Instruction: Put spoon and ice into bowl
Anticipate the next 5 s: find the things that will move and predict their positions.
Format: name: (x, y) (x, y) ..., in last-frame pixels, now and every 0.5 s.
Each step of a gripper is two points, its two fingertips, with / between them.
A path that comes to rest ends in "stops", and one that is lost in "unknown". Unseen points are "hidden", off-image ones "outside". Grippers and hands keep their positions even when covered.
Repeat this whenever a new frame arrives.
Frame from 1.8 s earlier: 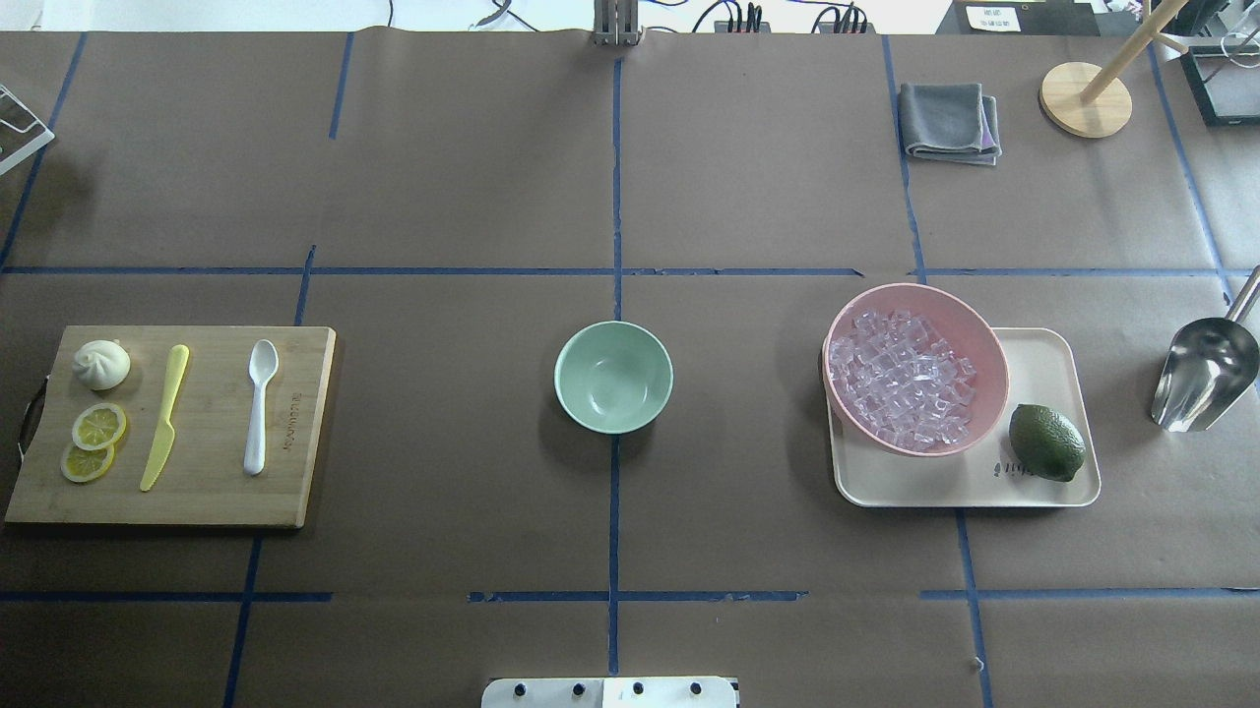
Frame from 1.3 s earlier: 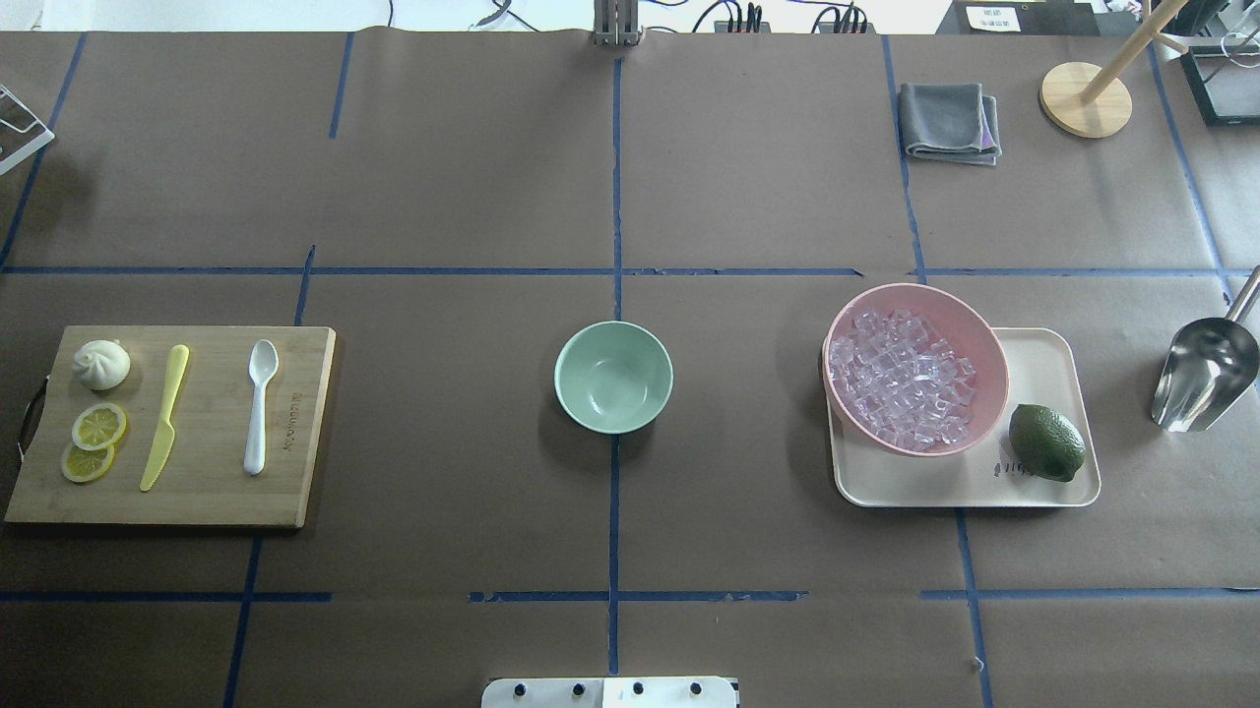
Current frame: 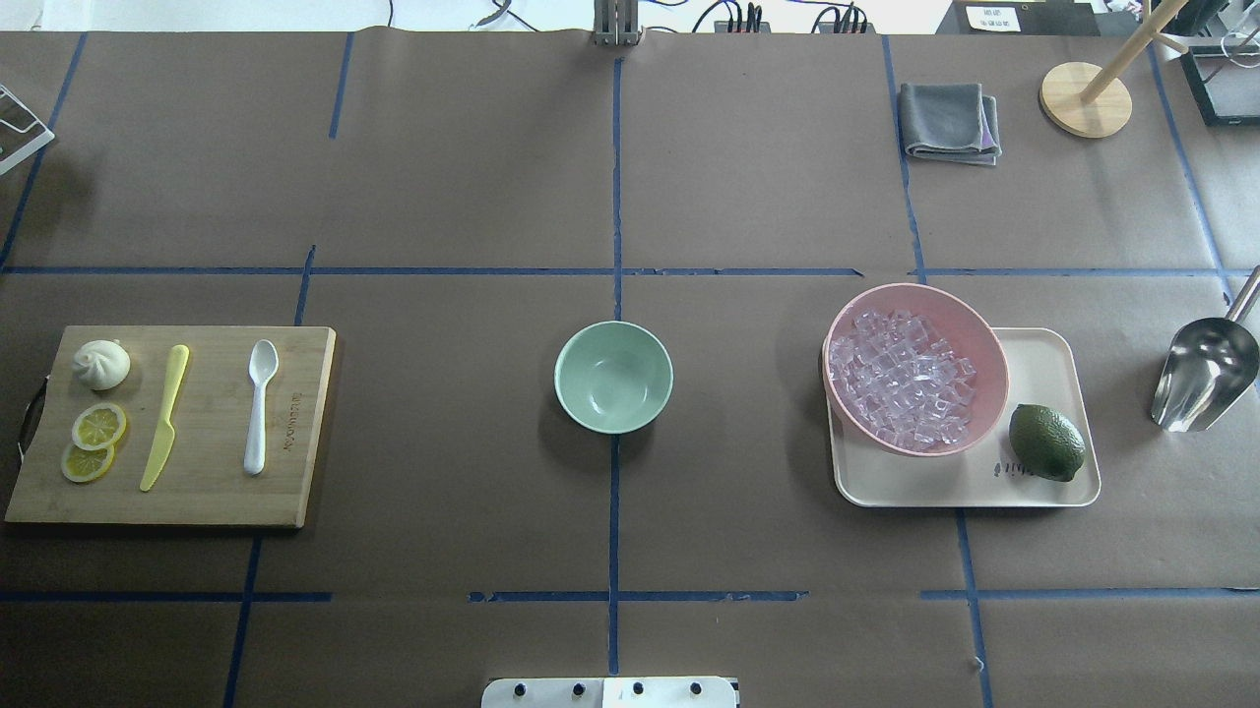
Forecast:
white plastic spoon: (258, 403) (258, 403) (258, 403) (258, 403) (258, 403) (258, 403) (257, 403) (277, 403) (384, 400) (492, 397) (609, 399)
robot's left gripper: outside outside (122, 366)/(199, 361) (198, 382)/(272, 379) (219, 399)/(287, 398) (228, 406)/(293, 406) (237, 409)/(286, 408) (255, 409)/(277, 409) (290, 395)/(302, 394) (442, 374)/(454, 372) (599, 401)/(612, 398)

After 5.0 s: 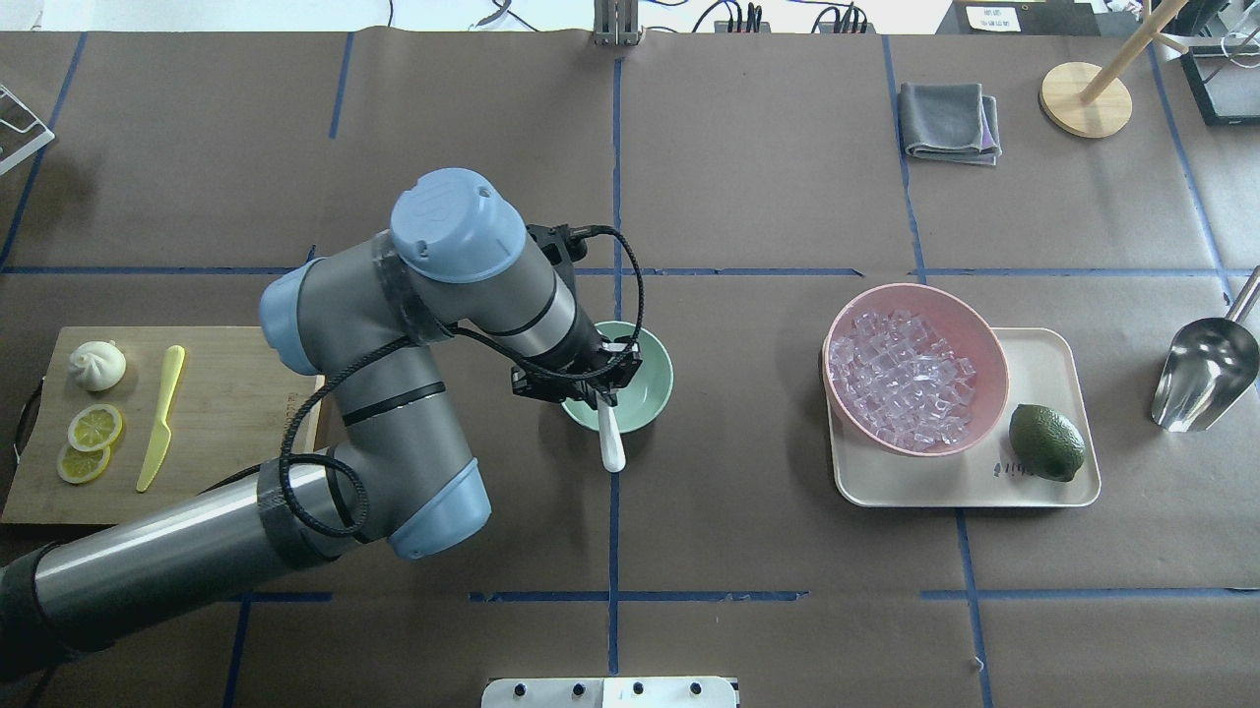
white plastic spoon: (606, 399) (635, 395) (620, 409) stops
clear ice cube: (896, 362) (896, 362) (896, 362) (896, 362) (896, 362) (896, 362) (896, 362) (896, 362) (893, 360) (872, 354) (708, 380)
robot's left gripper: (591, 401)/(604, 398) (630, 392)/(642, 389) (616, 385)/(643, 380) (541, 380)/(606, 367) (442, 372)/(507, 359) (402, 376)/(471, 363) stops
robot's right gripper: outside outside outside (1258, 327)/outside (1049, 325)/(1126, 336) (907, 338)/(983, 348) (884, 350)/(958, 356) (884, 365)/(951, 369) (898, 370)/(931, 372) (880, 368)/(901, 369) (726, 396)/(748, 399)

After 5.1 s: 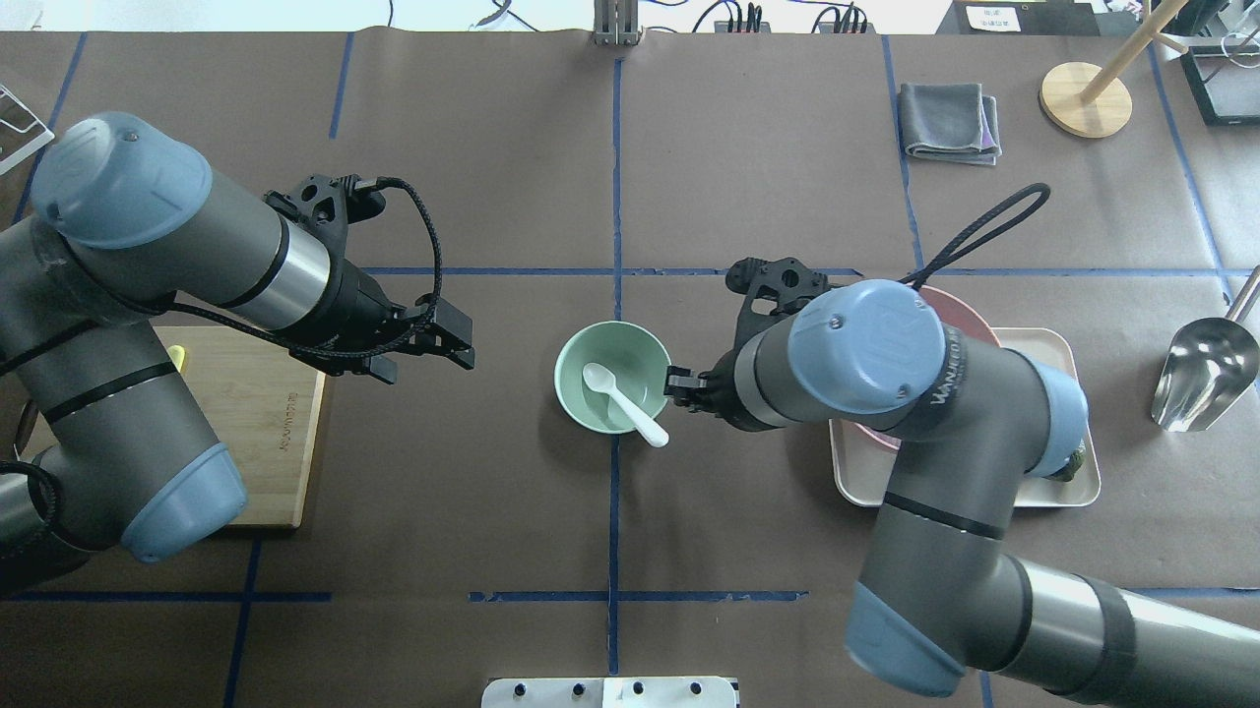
clear ice cube: (671, 385) (640, 388) (609, 391) stops
robot's left gripper: (398, 374)/(469, 361) (396, 373)/(469, 359) (389, 373)/(463, 359) (295, 373)/(368, 363) (94, 348)/(161, 353) outside outside outside outside outside outside
robot's right gripper: (695, 402)/(716, 406) (615, 402)/(636, 408) (595, 396)/(642, 409) (678, 359)/(755, 383) (943, 293)/(1023, 311) (1211, 285)/outside outside outside outside outside outside

